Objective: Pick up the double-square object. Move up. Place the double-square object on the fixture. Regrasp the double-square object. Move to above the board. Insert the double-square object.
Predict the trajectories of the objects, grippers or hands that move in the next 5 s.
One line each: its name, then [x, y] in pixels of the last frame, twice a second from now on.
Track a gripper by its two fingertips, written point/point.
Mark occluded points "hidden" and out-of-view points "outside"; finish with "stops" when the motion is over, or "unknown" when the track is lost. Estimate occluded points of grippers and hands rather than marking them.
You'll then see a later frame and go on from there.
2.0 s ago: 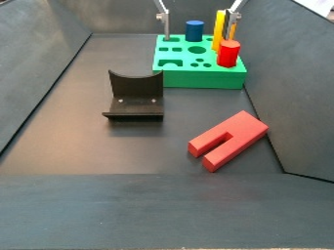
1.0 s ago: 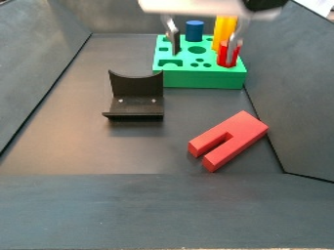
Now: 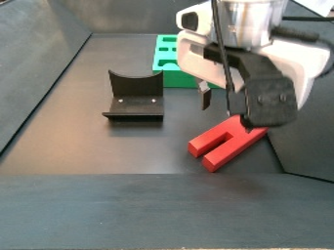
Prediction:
red double-square block: [230, 139] [230, 139] [230, 139] [229, 139] [228, 140] [227, 141] [226, 140] [229, 131] [232, 120] [235, 103] [239, 84]
gripper: [207, 109]/[245, 128] [211, 116]/[249, 137] [205, 132]/[244, 155] [203, 136]/[241, 159] [198, 140]/[234, 163] [205, 146]/[221, 156] [205, 148]/[222, 158] [207, 141]/[224, 152] [209, 128]/[227, 139] [211, 113]/[231, 125] [215, 94]/[237, 106]

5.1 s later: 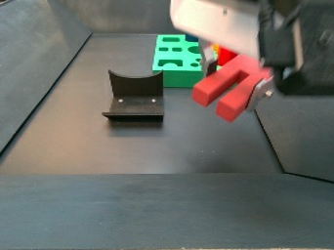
red double-square block: [240, 80] [246, 55] [205, 31] [179, 16] [162, 12] [148, 12] [138, 17] [136, 40] [137, 66] [136, 72] [136, 78]
gripper: [216, 91]/[238, 103] [220, 64]/[245, 75] [186, 41]/[208, 46] [166, 30]/[186, 31] [151, 28]/[170, 27] [137, 32]/[159, 32] [125, 32]/[147, 32] [127, 58]/[146, 57] [128, 83]/[146, 83] [127, 97]/[143, 97] [114, 89]/[152, 90]

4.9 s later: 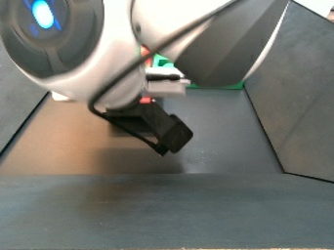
gripper: [115, 93]/[152, 93] [109, 70]/[151, 71] [104, 42]/[148, 42] outside outside outside outside outside outside [113, 22]/[155, 18] [117, 53]/[155, 49]

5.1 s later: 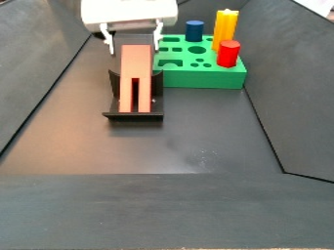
red double-square block: [136, 78] [132, 56] [128, 34] hidden hidden hidden hidden hidden [181, 0] [175, 4] [171, 11]
gripper: [117, 56]/[155, 53] [126, 52]/[143, 51] [119, 17]/[138, 17] outside outside outside outside outside outside outside outside

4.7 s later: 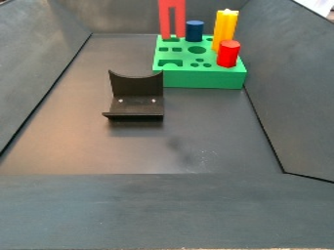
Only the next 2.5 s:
red double-square block: [172, 6] [171, 15] [170, 21] [168, 26] [168, 33] [170, 37]
gripper: outside outside [161, 4]/[176, 3] [158, 15]/[172, 14] [159, 19]/[173, 18] [162, 25]/[176, 25]

